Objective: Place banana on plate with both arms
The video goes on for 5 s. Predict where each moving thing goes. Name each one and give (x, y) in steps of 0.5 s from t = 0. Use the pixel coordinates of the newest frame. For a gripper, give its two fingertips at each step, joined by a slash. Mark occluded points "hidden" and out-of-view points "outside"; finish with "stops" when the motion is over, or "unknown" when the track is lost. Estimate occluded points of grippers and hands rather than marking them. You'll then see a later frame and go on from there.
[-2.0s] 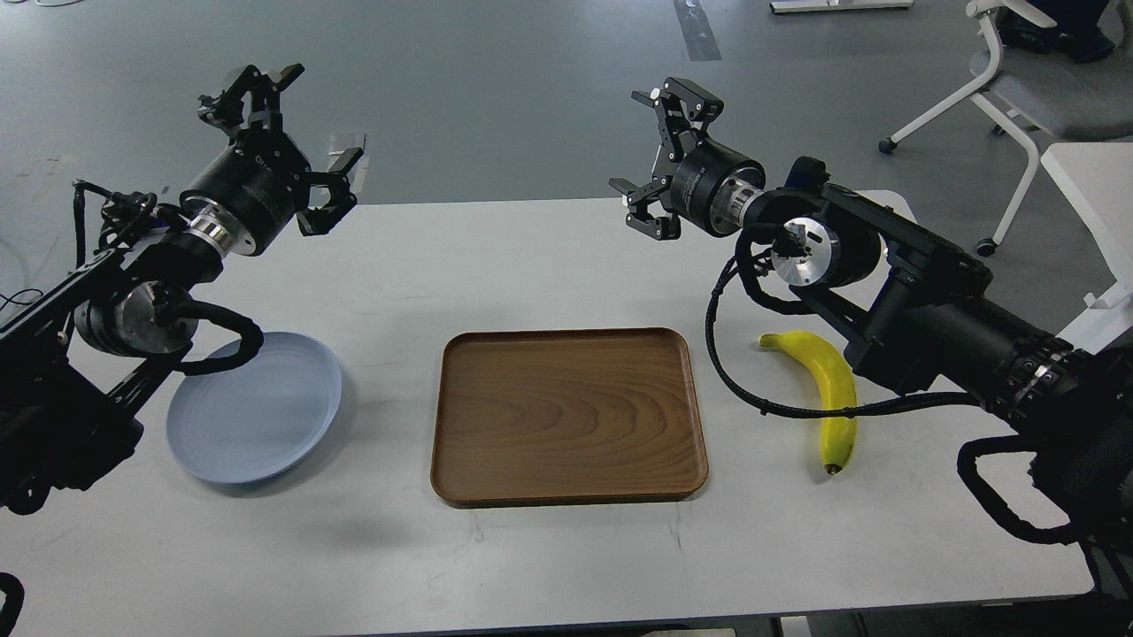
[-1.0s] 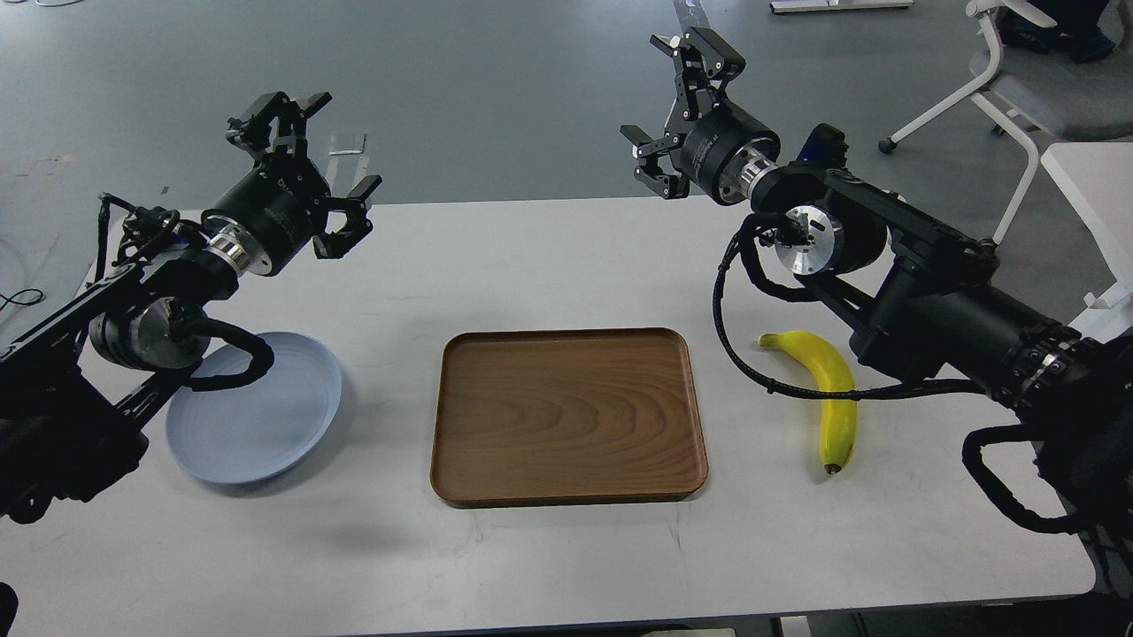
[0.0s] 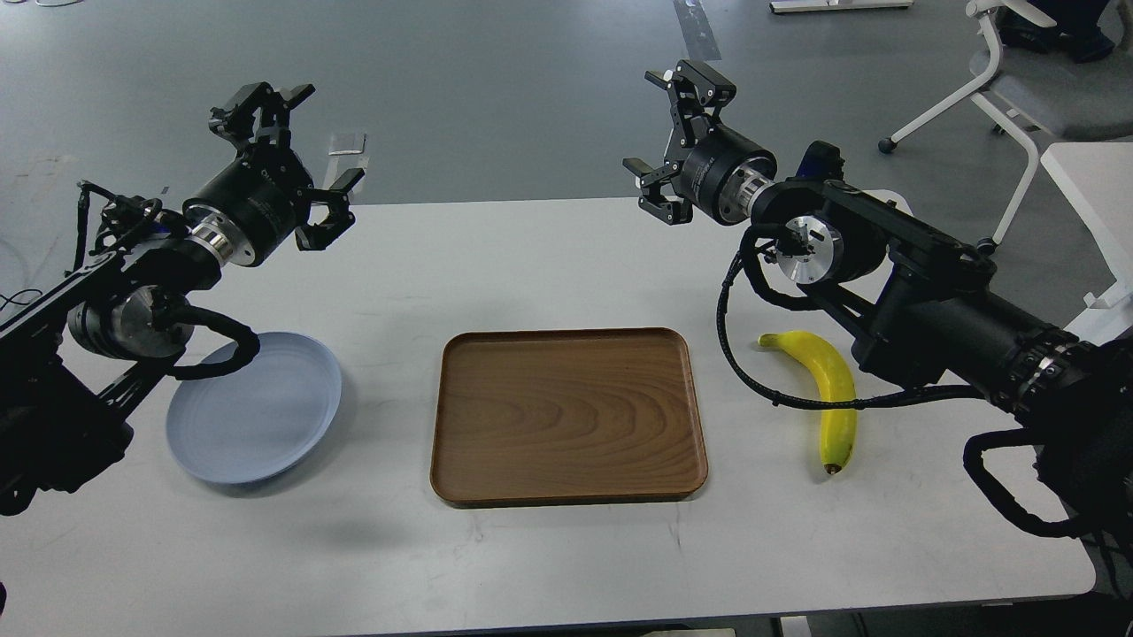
light blue plate: (253, 407) (253, 407) (253, 407) (253, 407) (253, 407) (253, 407) (256, 407) (265, 408) (278, 409) (404, 332) (549, 386)
robot's left gripper: (304, 92)/(352, 167) (310, 89)/(360, 163) (329, 91)/(303, 135) (290, 223)/(231, 216) (288, 285)/(229, 278) (227, 373)/(162, 369) (192, 397)/(156, 401) (179, 404)/(179, 404) (201, 376)/(201, 376) (356, 297)/(356, 297) (495, 336)/(495, 336)
robot's right gripper: (656, 80)/(632, 159) (660, 82)/(636, 160) (662, 66)/(637, 146) (679, 73)/(653, 152) (743, 121)/(705, 191) (748, 119)/(710, 189) (746, 118)/(708, 188) (752, 124)/(715, 193) (760, 116)/(722, 186) (776, 96)/(736, 167) (808, 87)/(766, 159)

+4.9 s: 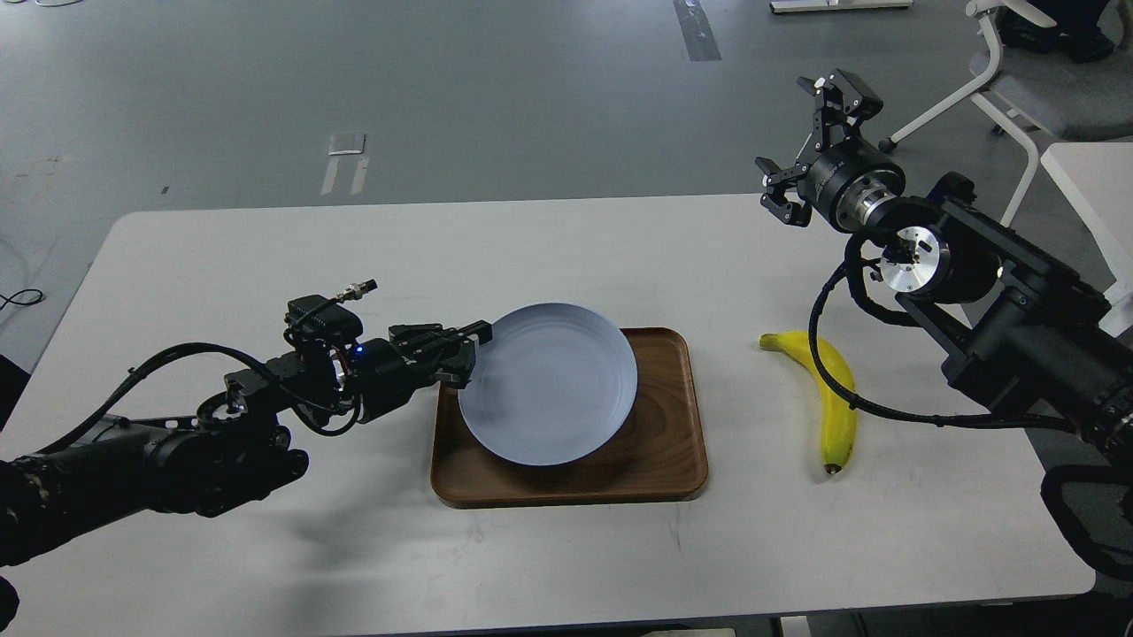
light blue plate: (547, 384) (566, 405) stops
yellow banana: (823, 389) (823, 389) (823, 389) (823, 389) (823, 389) (823, 389) (823, 389) (823, 389) (823, 389) (821, 391) (766, 324)
robot's left gripper: (490, 334)/(490, 334) (511, 354)/(511, 354) (516, 362)/(514, 361) (533, 354)/(486, 337) outside/(412, 68) (326, 29)/(354, 111) (325, 44)/(351, 124) (324, 66)/(348, 143) (324, 84)/(347, 159) (312, 99)/(335, 172) (310, 101)/(333, 175)
robot's right gripper: (807, 87)/(765, 159) (807, 89)/(765, 160) (807, 89)/(765, 160) (804, 89)/(763, 161) (759, 161)/(794, 198) (868, 265)/(920, 282) (849, 292)/(897, 310) (846, 334)/(901, 344) (828, 372)/(880, 369) (827, 381)/(827, 381) (772, 307)/(772, 307)

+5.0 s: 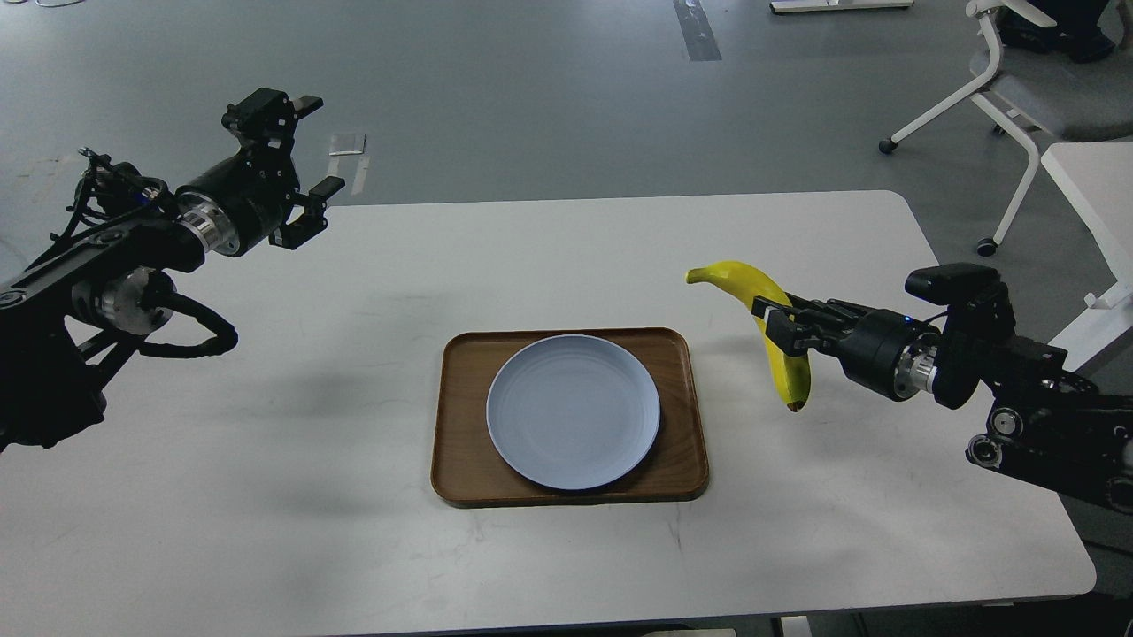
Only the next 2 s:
yellow banana: (765, 322) (654, 355) (588, 379) (589, 382) (588, 389)
robot's left gripper: (310, 101)/(333, 175) (310, 102)/(333, 175) (284, 91)/(310, 166) stops
robot's right gripper: (768, 304)/(768, 304) (632, 346)/(632, 346) (589, 368)/(589, 368) (574, 375)/(622, 341) (630, 133)/(679, 162)

